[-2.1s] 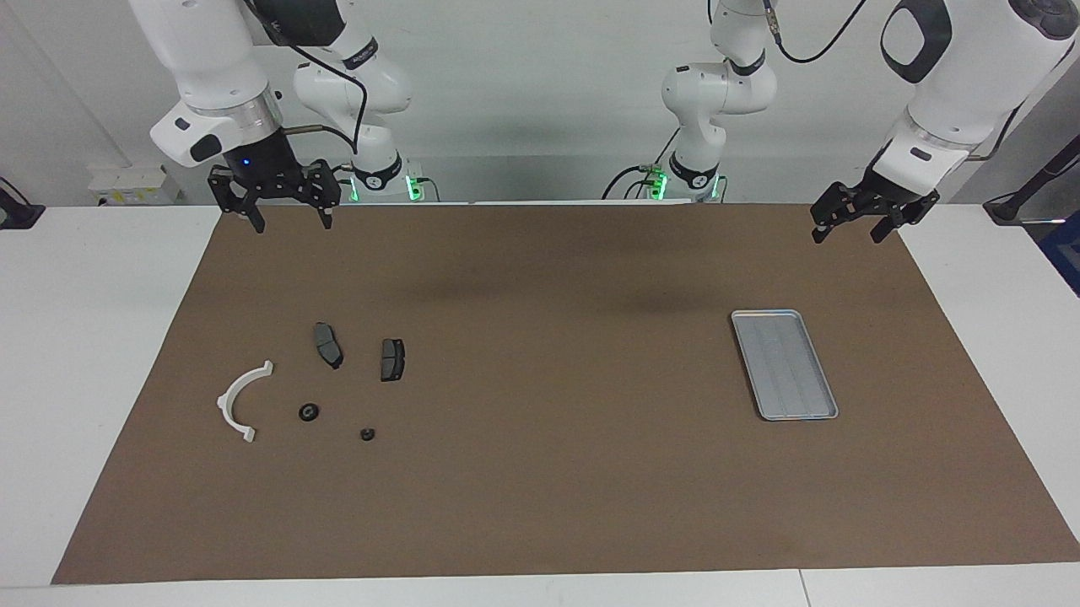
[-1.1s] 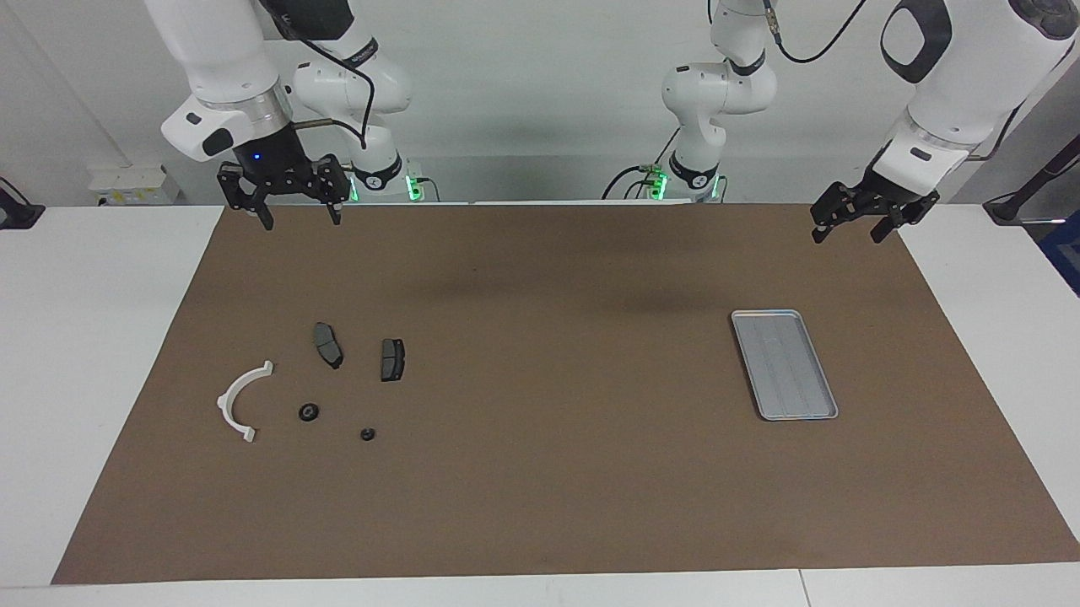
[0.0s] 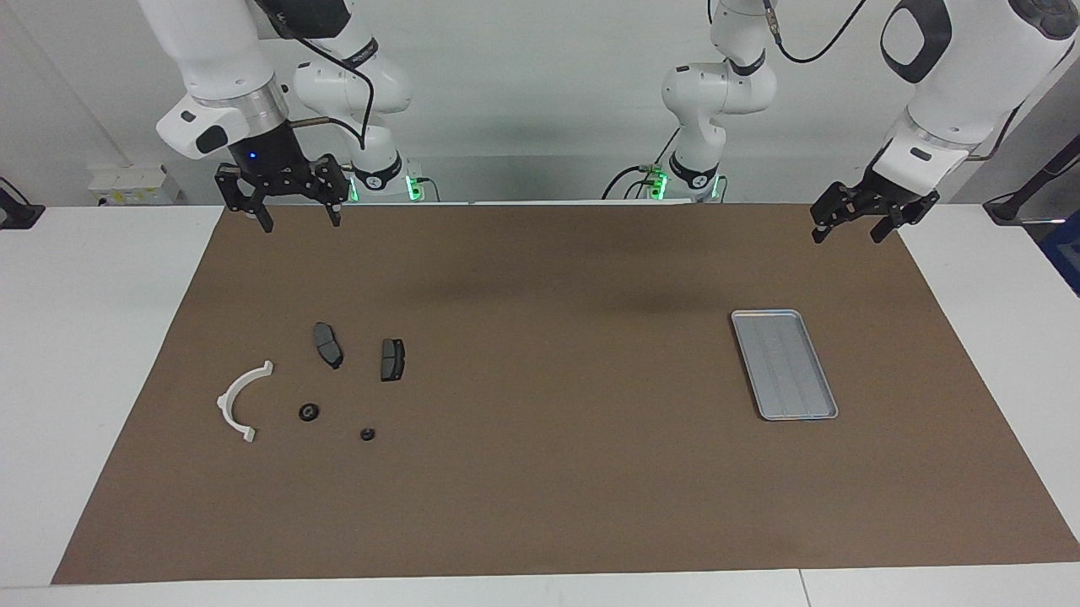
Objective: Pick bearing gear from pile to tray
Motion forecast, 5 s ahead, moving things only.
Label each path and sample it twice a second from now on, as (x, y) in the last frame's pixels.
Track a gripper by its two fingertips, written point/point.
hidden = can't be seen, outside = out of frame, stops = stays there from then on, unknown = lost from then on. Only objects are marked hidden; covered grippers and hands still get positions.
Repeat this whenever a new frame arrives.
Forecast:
robot's right gripper: (273, 228)/(335, 222) (268, 232)/(331, 226) (270, 232)/(333, 226) (270, 231)/(332, 226) (270, 231)/(332, 226) (270, 231)/(332, 226) (269, 231)/(332, 226) (275, 234)/(334, 236) (287, 281)/(339, 291) (319, 340)/(363, 356) (343, 377)/(384, 395)

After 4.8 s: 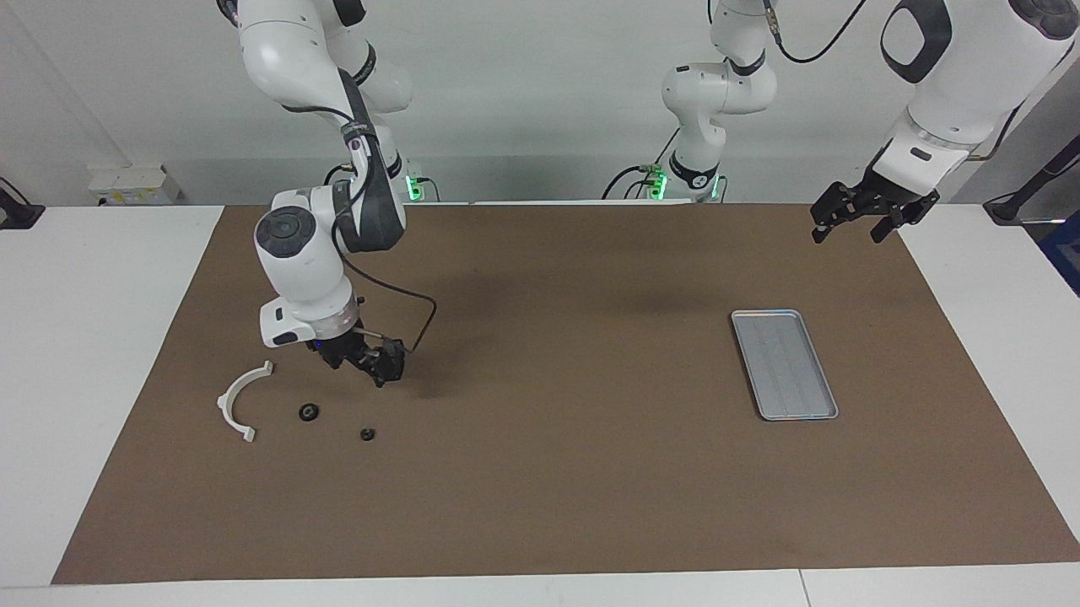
small black bearing gear: (368, 435) (368, 435) (368, 435) (368, 435) (368, 435) (368, 435) (367, 434) (365, 429) (366, 403) (391, 342) (492, 277)
robot's right gripper: (338, 366)/(380, 384) (345, 397)/(385, 416) (349, 411)/(388, 431) (345, 421)/(382, 440) (350, 424)/(378, 440) (357, 432)/(367, 437) (357, 432)/(367, 437) (356, 426)/(366, 432) (352, 396)/(363, 402) (384, 323)/(397, 328) (479, 273)/(492, 277)

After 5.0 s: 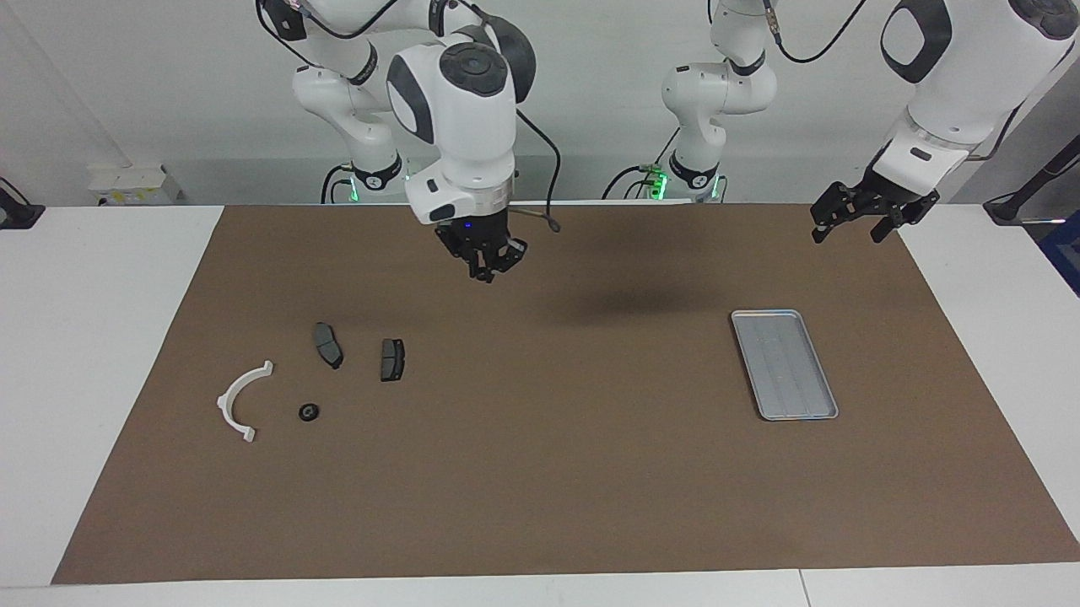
small black bearing gear: (488, 277) (532, 278) (553, 306) (559, 329) (559, 341) stops
robot's right gripper: (470, 276)/(483, 281) (534, 280)/(546, 283) (548, 314)/(560, 316) (554, 332)/(566, 334) (549, 342)/(560, 345) (551, 349)/(562, 351) (553, 349)/(563, 352) (552, 349)/(565, 352) (540, 343)/(577, 353) (517, 326)/(562, 342) (456, 309)/(507, 324)

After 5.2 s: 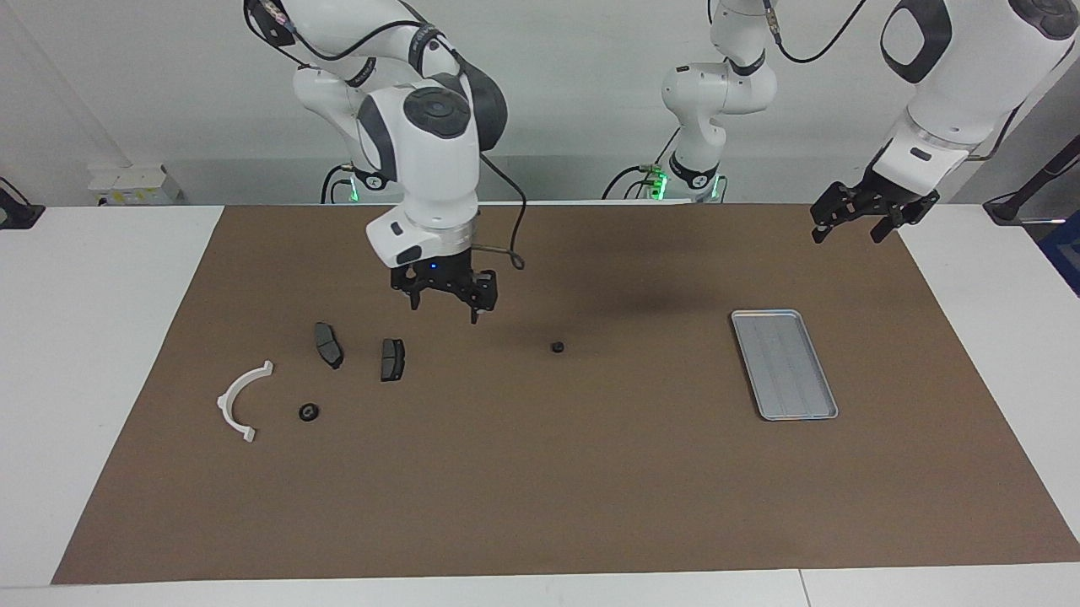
small black bearing gear: (559, 347) (559, 347) (559, 347) (559, 347) (559, 347) (559, 347) (559, 347) (559, 347) (559, 347) (559, 347) (603, 345)
robot's left gripper: (819, 237)/(873, 236) (819, 237)/(873, 236) (818, 237)/(872, 236) (758, 253)/(812, 252) (618, 298)/(668, 291) (580, 364)/(626, 356) (547, 356)/(593, 350) (533, 351)/(576, 344) (540, 350)/(579, 343) (552, 348)/(562, 346) (586, 353)/(598, 350)
robot's right gripper: (414, 306)/(469, 319) (305, 308)/(367, 312) (243, 322)/(306, 321) (251, 369)/(309, 366) (266, 388)/(318, 389) (272, 399)/(319, 408) (282, 402)/(326, 416) (288, 404)/(327, 417) (294, 407)/(323, 417) (302, 410)/(318, 416) (299, 406)/(315, 412)

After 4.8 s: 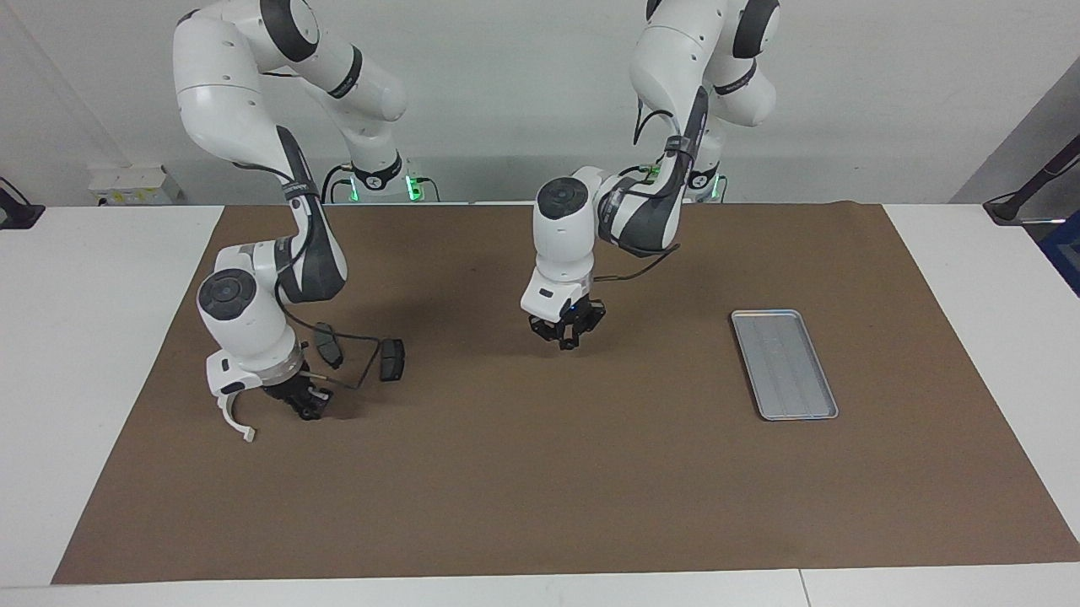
small black bearing gear: (567, 344) (665, 345) (806, 326) (810, 321) (794, 324) (779, 327) (774, 327) (771, 334) stops
larger black bearing gear: (309, 411) (304, 404) (311, 360) (365, 309) (441, 277) (522, 269) (557, 291) (549, 308) (543, 329) (553, 327) (553, 334)
robot's left gripper: (561, 347)/(572, 344) (713, 338)/(726, 335) (825, 323)/(838, 321) (807, 319)/(818, 318) (790, 326)/(801, 326) (775, 329)/(786, 329) (771, 330)/(782, 329) (767, 335)/(777, 335) (765, 337)/(775, 337) (765, 337)/(775, 337) (765, 333)/(805, 331)
robot's right gripper: (301, 410)/(317, 415) (292, 397)/(309, 403) (295, 356)/(315, 361) (347, 307)/(368, 310) (443, 272)/(462, 277) (521, 264)/(539, 270) (548, 290)/(564, 296) (539, 310)/(554, 316) (535, 328)/(550, 334) (547, 328)/(561, 334) (547, 333)/(561, 339)

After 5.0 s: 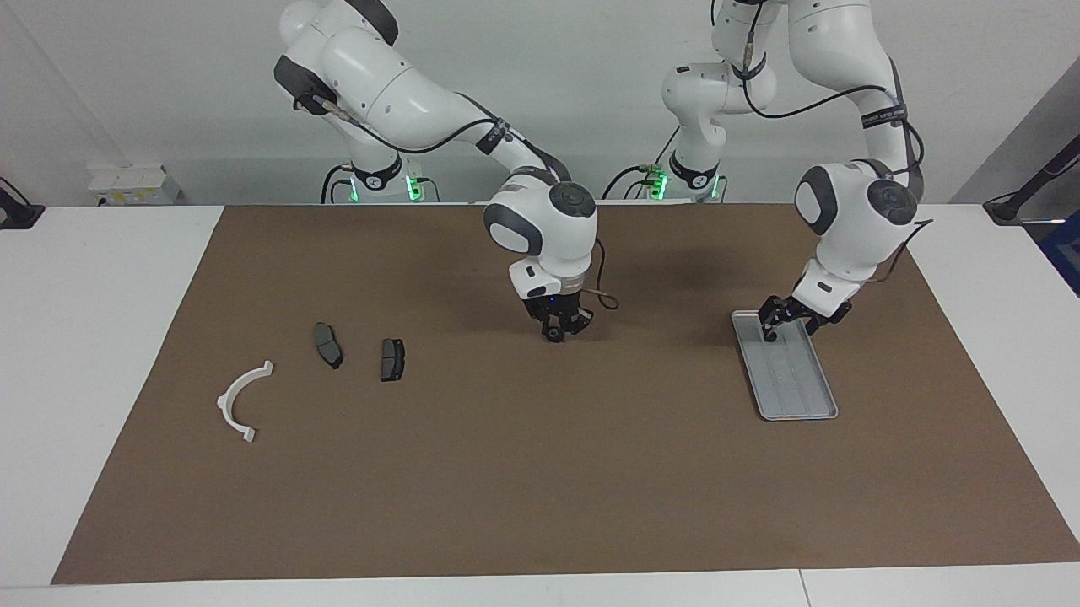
robot's left gripper: (767, 333)/(807, 331) (776, 335)/(823, 333) (771, 341)/(817, 338) (765, 345)/(811, 340) (759, 346)/(804, 340) (642, 334)/(688, 325) (569, 343)/(614, 332) (549, 351)/(591, 340) (535, 343)/(577, 333) stops
robot's right gripper: (546, 333)/(561, 339) (546, 335)/(561, 341) (546, 335)/(561, 341) (534, 330)/(573, 347) (514, 328)/(556, 349) (438, 329)/(489, 342) (341, 325)/(399, 330) (290, 323)/(351, 325) (290, 323)/(351, 324) (294, 322)/(355, 323) (298, 317)/(359, 316)

